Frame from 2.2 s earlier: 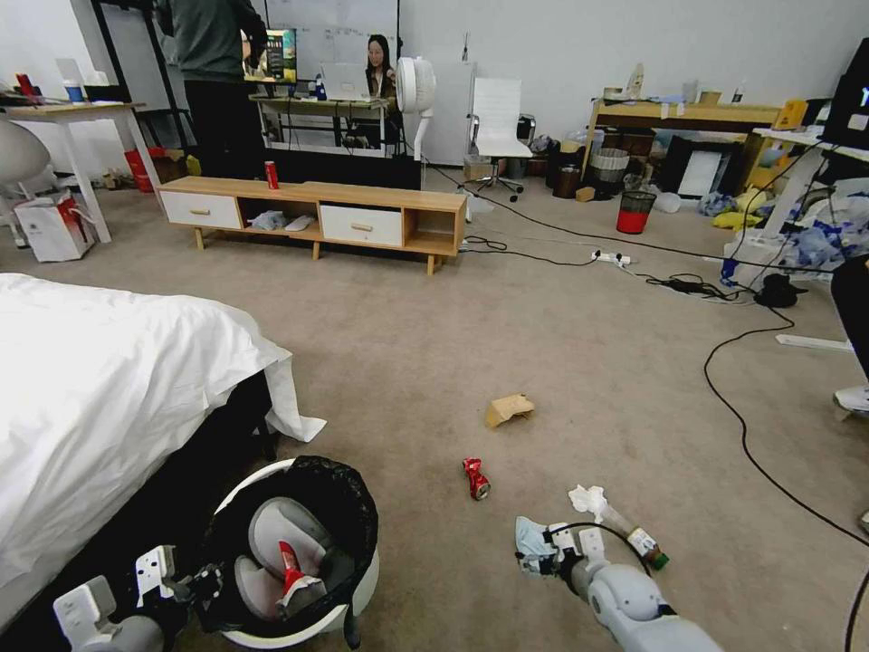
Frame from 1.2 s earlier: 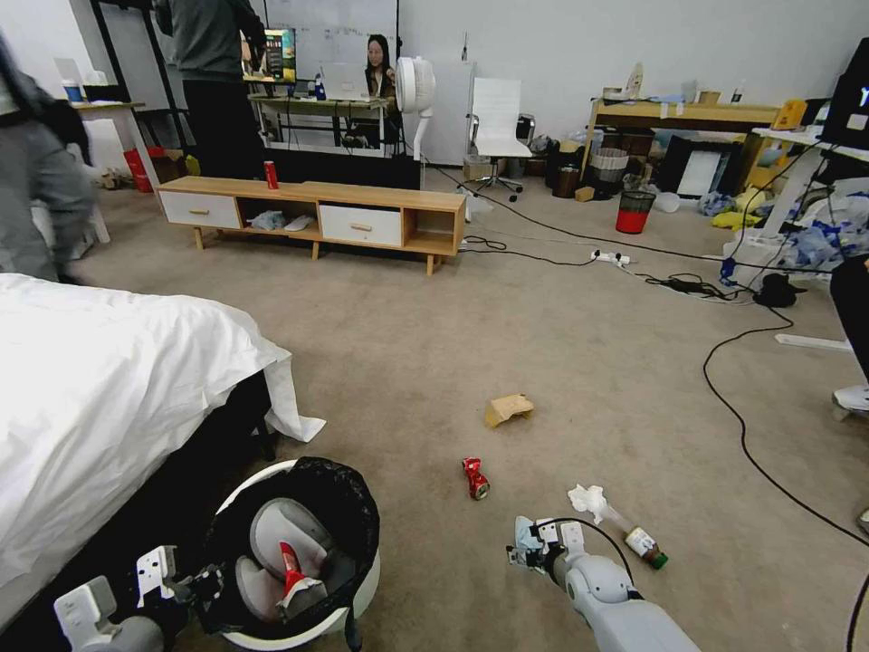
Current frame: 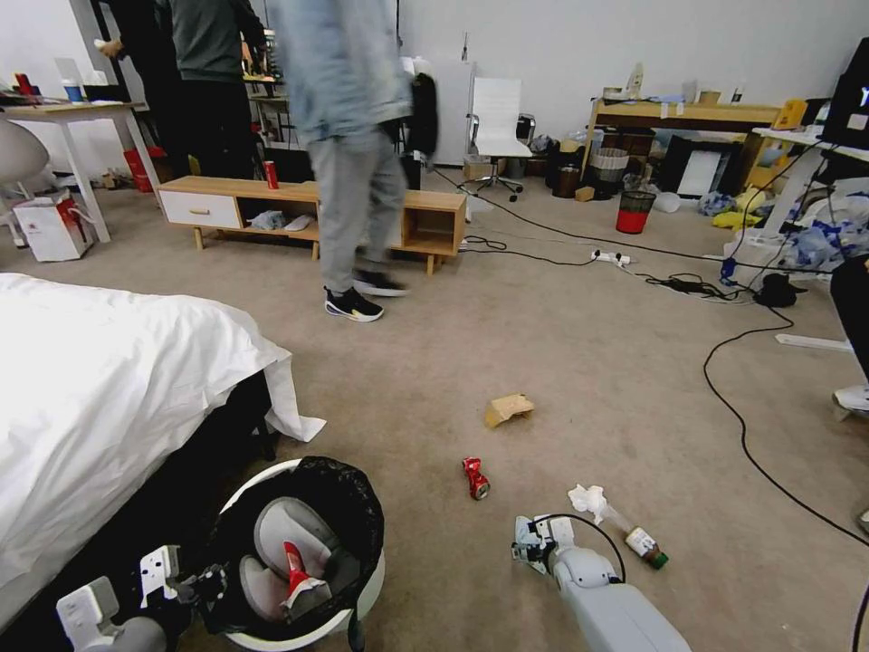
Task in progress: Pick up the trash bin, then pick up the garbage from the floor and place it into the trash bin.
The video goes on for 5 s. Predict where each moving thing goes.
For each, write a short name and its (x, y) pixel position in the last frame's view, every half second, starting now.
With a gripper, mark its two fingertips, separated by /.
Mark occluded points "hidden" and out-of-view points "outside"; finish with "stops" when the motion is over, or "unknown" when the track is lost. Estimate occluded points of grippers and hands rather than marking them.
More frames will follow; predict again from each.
white trash bin with black liner: (295, 554) (296, 556) (297, 556) (295, 557) (294, 559) (295, 560) (295, 562) (300, 562) (308, 561) (315, 560) (319, 563)
light blue face mask: (534, 543) (534, 543) (534, 543) (534, 543) (535, 543) (540, 543) (544, 542) (560, 518) (575, 453) (518, 374) (435, 363)
robot's left gripper: (231, 561)/(232, 561) (231, 562)/(232, 562) (231, 563)/(232, 563) (229, 565)/(230, 564) (229, 568)/(229, 568) (229, 569)/(230, 568) (229, 570)/(230, 570) (239, 571)/(239, 570) (247, 560)/(247, 560) (251, 558)/(252, 557) (255, 558)/(256, 558)
robot's right gripper: (555, 540)/(515, 547) (549, 540)/(509, 546) (554, 548)/(514, 554) (547, 550)/(507, 556) (543, 552)/(513, 556) (542, 556)/(536, 556) (546, 560)/(546, 560) (571, 546)/(571, 546) (587, 462)/(587, 462) (515, 394)/(515, 394) (434, 391)/(434, 391)

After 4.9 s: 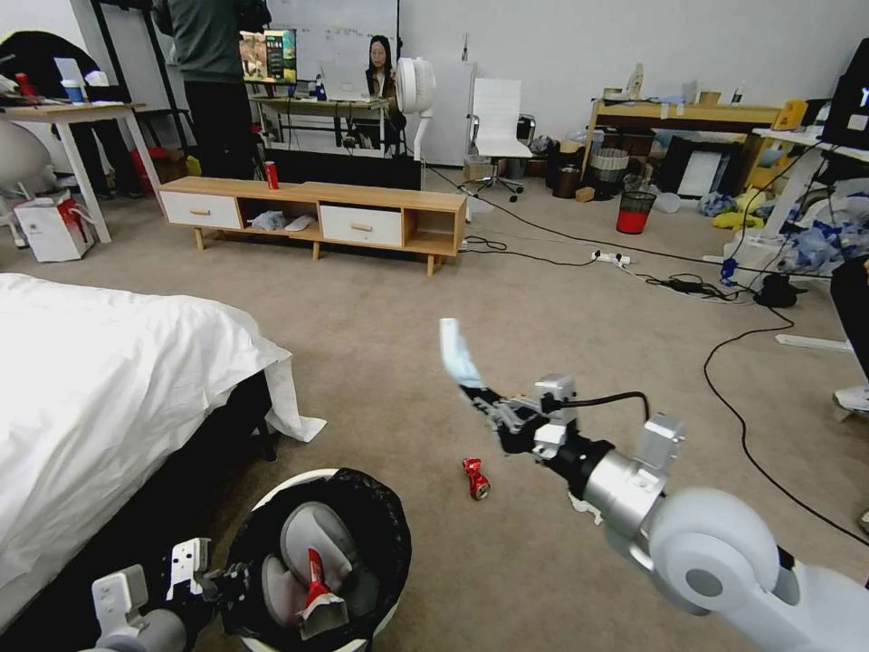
white trash bin with black liner: (319, 564) (319, 562) (318, 557) (312, 551) (310, 550) (307, 549) (305, 547) (303, 546) (301, 545) (297, 544) (292, 542)
light blue face mask: (459, 356) (338, 390) (310, 448) (308, 488) (318, 506) (329, 525) (337, 541) (340, 551) (342, 560) stops
robot's left gripper: (255, 559)/(256, 558) (255, 554)/(255, 553) (255, 544)/(256, 544) (252, 538)/(253, 538) (250, 535)/(251, 535) (249, 535)/(250, 535) (246, 537)/(247, 536) (243, 538)/(244, 538) (238, 538)/(238, 538) (224, 535)/(225, 535) (223, 536)/(224, 536)
robot's right gripper: (455, 390)/(455, 390) (348, 426)/(348, 426) (322, 490)/(322, 490) (325, 522)/(325, 523) (337, 541)/(337, 542) (355, 543)/(349, 548) (364, 525)/(329, 552) (368, 460)/(314, 494) (496, 263)/(449, 266) (754, 198)/(690, 190) outside/(824, 315)

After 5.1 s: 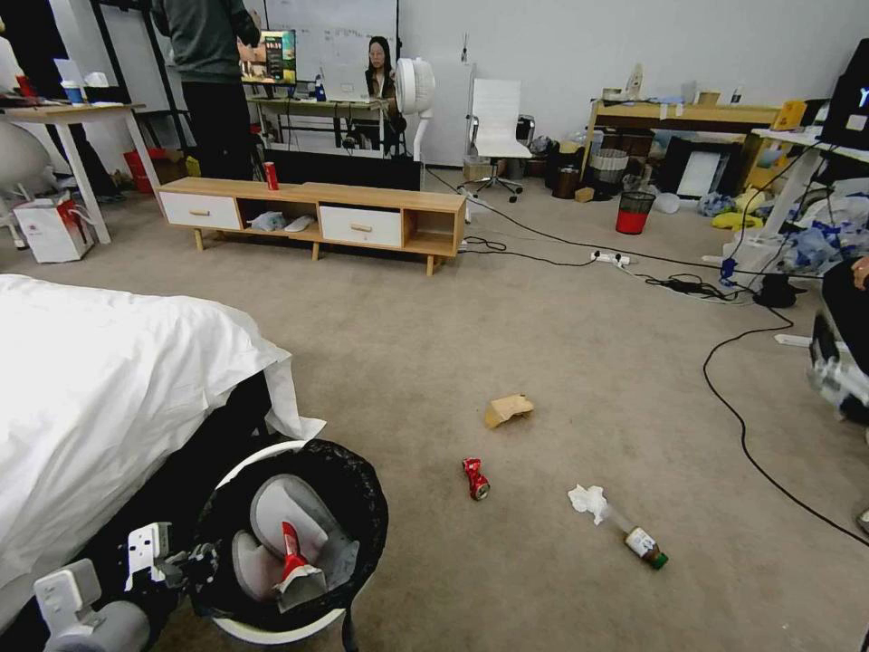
clear plastic bottle with green cap: (631, 535) (631, 535) (631, 535) (631, 535) (631, 535) (631, 535) (618, 528) (600, 519) (600, 519) (605, 532) (614, 555)
robot's right gripper: outside/(821, 347) (829, 474)/(737, 460) (808, 477)/(722, 464) (810, 470)/(722, 458) (816, 468)/(728, 455) (818, 469)/(729, 457) stops

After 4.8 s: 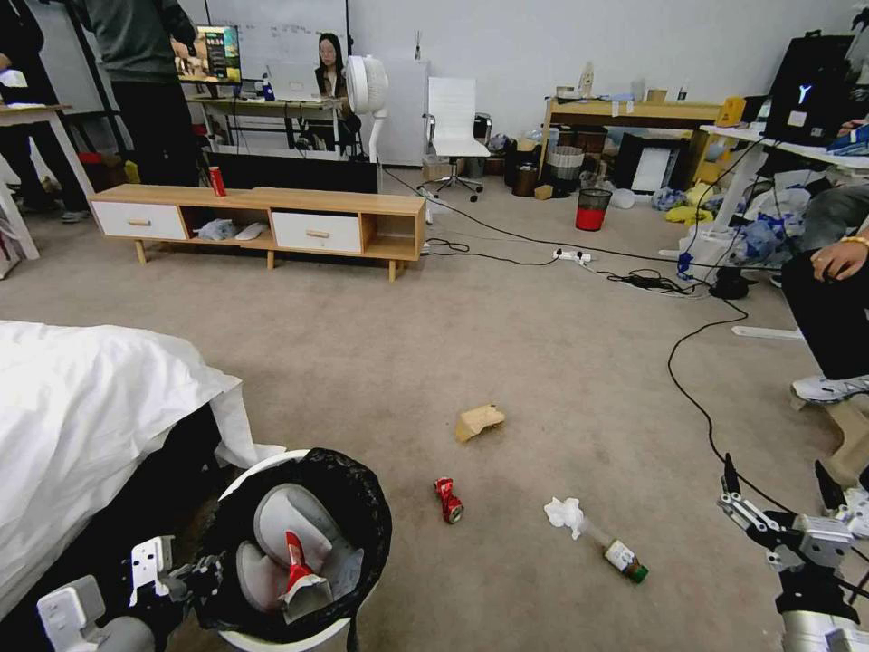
clear plastic bottle with green cap: (611, 549) (618, 564) (626, 580) stops
robot's right gripper: (821, 471)/(731, 461) (820, 470)/(730, 460) (817, 463)/(728, 456) (796, 481)/(717, 482) (758, 529)/(696, 548) (736, 567)/(690, 596) (714, 566)/(671, 589) (709, 564)/(666, 583) (680, 563)/(639, 583) (662, 566)/(622, 587) (632, 569)/(594, 589)

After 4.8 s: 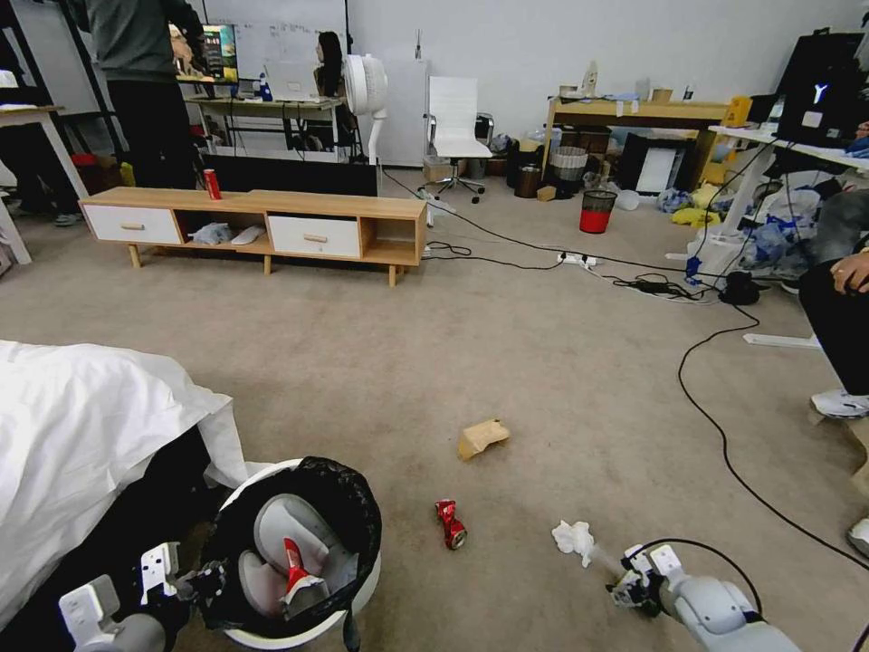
white trash bin with black liner: (292, 553) (291, 554) (291, 554) (291, 553) (292, 553) (300, 554) (308, 541) (318, 539) stops
light blue face mask: (338, 569) (337, 572) (338, 571) (339, 570) (339, 569) (346, 572) (357, 557) (367, 557) (370, 556) (369, 550) (367, 549)
clear plastic bottle with green cap: (626, 580) (622, 580) (620, 587) (618, 594) (616, 600) (615, 526) (557, 417) (429, 338) (295, 337) (253, 400) (272, 428)
robot's left gripper: (229, 557)/(230, 556) (228, 559)/(229, 559) (227, 560)/(228, 560) (229, 560)/(229, 559) (230, 555)/(230, 554) (236, 555)/(237, 554) (249, 538)/(249, 538) (257, 534)/(258, 534) (257, 532)/(258, 531) (255, 526)/(256, 526) (254, 524)/(254, 524)
robot's right gripper: (645, 569)/(606, 589) (617, 567)/(579, 586) (612, 569)/(574, 588) (615, 580)/(593, 591) (613, 582)/(602, 587) (618, 520)/(606, 524) (544, 381)/(531, 386) (396, 302)/(381, 312) (262, 324)/(245, 336) (268, 401)/(253, 415) (302, 426)/(289, 440)

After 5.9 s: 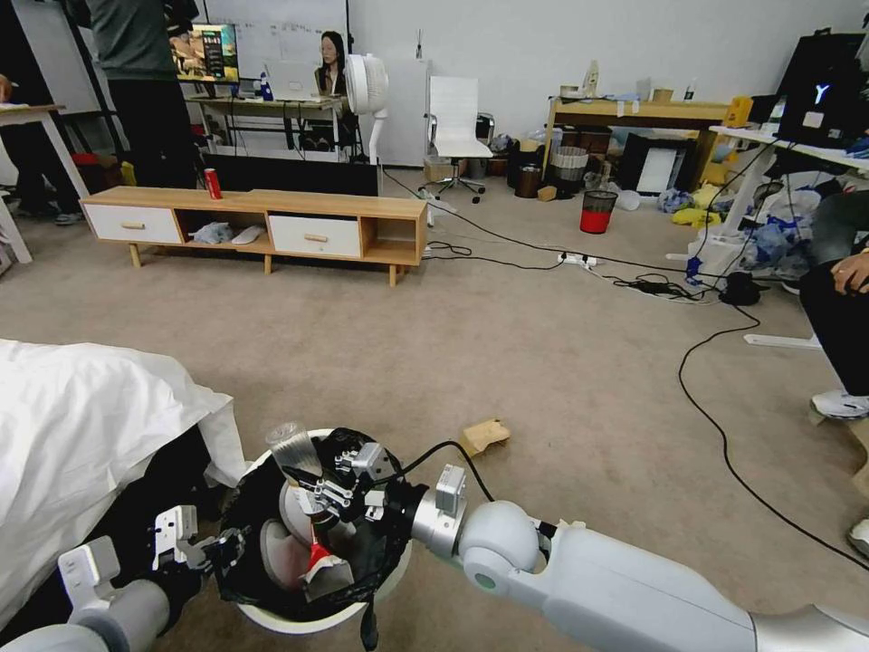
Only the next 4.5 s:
white trash bin with black liner: (315, 531) (314, 531) (312, 531) (312, 532) (312, 532) (311, 531) (310, 532) (307, 536) (297, 534) (287, 541)
light blue face mask: (364, 547) (363, 547) (361, 549) (361, 550) (362, 551) (362, 551) (360, 552) (359, 555) (349, 553) (337, 560)
clear plastic bottle with green cap: (304, 478) (303, 482) (308, 486) (307, 490) (326, 509) (339, 517) (339, 517) (337, 521) (328, 518) (315, 523)
robot's left gripper: (253, 524)/(254, 523) (252, 524)/(252, 523) (250, 524)/(250, 524) (250, 524)/(251, 524) (251, 524)/(251, 524) (249, 525)/(250, 525) (245, 528)/(246, 527) (244, 532)/(245, 532) (228, 532)/(229, 531) (219, 540)/(220, 539)
robot's right gripper: (303, 459)/(291, 473) (303, 463)/(290, 478) (310, 468)/(298, 482) (313, 469)/(296, 489) (324, 458)/(283, 510) (327, 449)/(285, 502) (386, 328)/(339, 363) (419, 266)/(370, 290) (652, 230)/(597, 236) (811, 305)/(726, 313)

